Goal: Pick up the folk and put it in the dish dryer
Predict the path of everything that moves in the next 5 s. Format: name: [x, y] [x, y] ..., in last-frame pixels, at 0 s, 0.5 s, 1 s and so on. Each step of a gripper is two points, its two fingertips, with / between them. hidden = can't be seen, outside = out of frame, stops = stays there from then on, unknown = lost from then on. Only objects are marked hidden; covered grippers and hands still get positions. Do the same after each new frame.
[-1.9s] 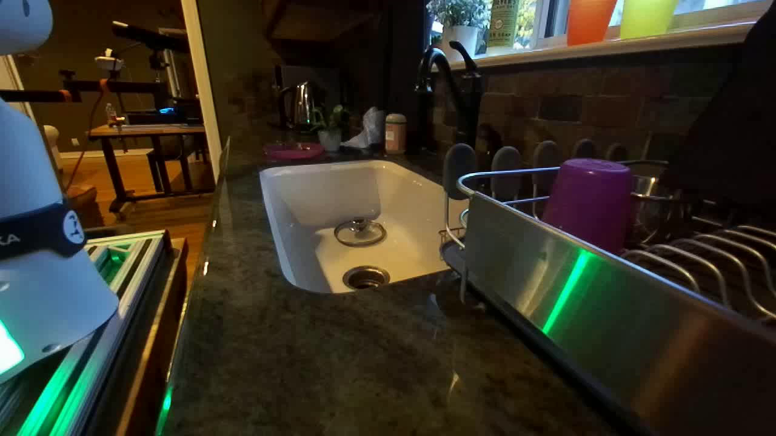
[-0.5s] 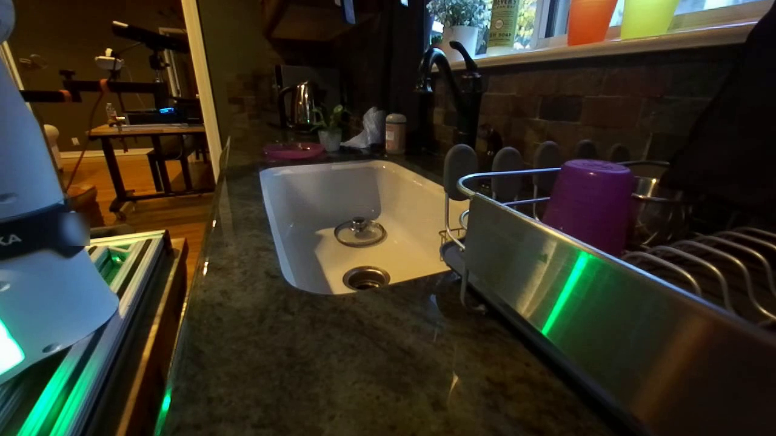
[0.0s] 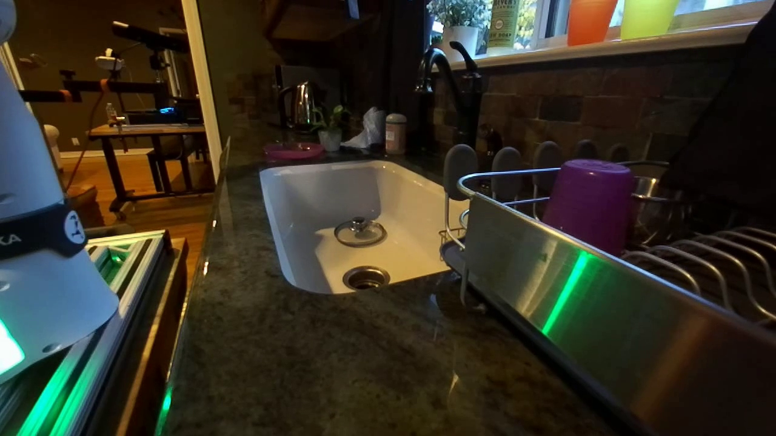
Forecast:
black robot gripper: [355, 17]/[410, 1] [354, 19]/[409, 2] [360, 25]/[415, 8] [364, 56]/[416, 43] [343, 75]/[389, 63] [337, 77]/[380, 66] [319, 87]/[361, 78] [294, 108]/[334, 104] [288, 113]/[329, 110] [280, 117]/[323, 115] [266, 113]/[310, 113]

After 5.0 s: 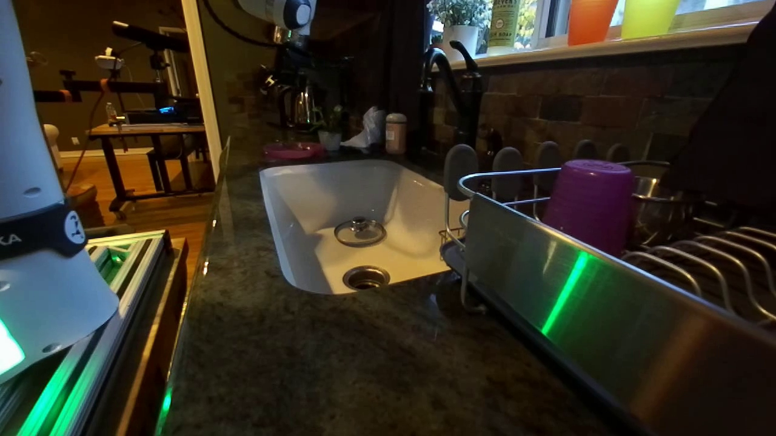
metal fork: [295, 150] [295, 150] [295, 150] [295, 150] [295, 150] [295, 150] [295, 149] [293, 137] [279, 101] [270, 68] [273, 55]
black robot gripper: [266, 113]/[310, 113] [242, 109]/[285, 108] [258, 129]/[300, 128] [265, 140]/[305, 138] [276, 147]/[309, 146] [283, 148]/[310, 147] [292, 150]/[304, 149] [290, 138]/[298, 138] [275, 101]/[283, 101] [266, 67]/[274, 67] [268, 53]/[277, 53]

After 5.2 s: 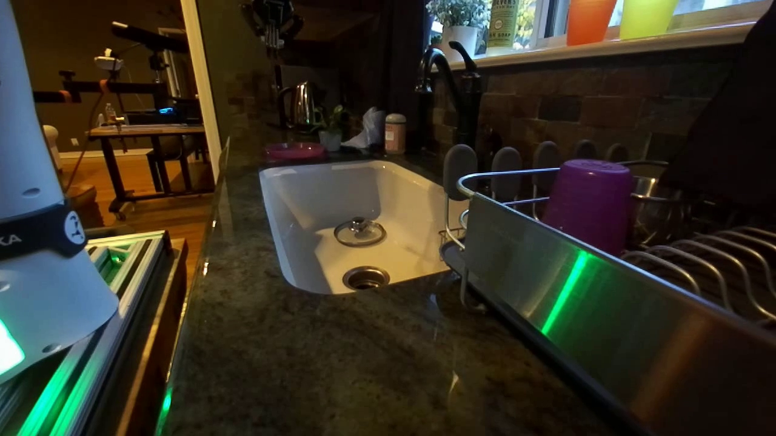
metal fork: [274, 50] [291, 15] [312, 2] hidden hidden hidden hidden hidden hidden hidden hidden
black robot gripper: [269, 47]/[278, 47] [285, 12]/[293, 11] outside outside outside outside outside outside outside outside outside

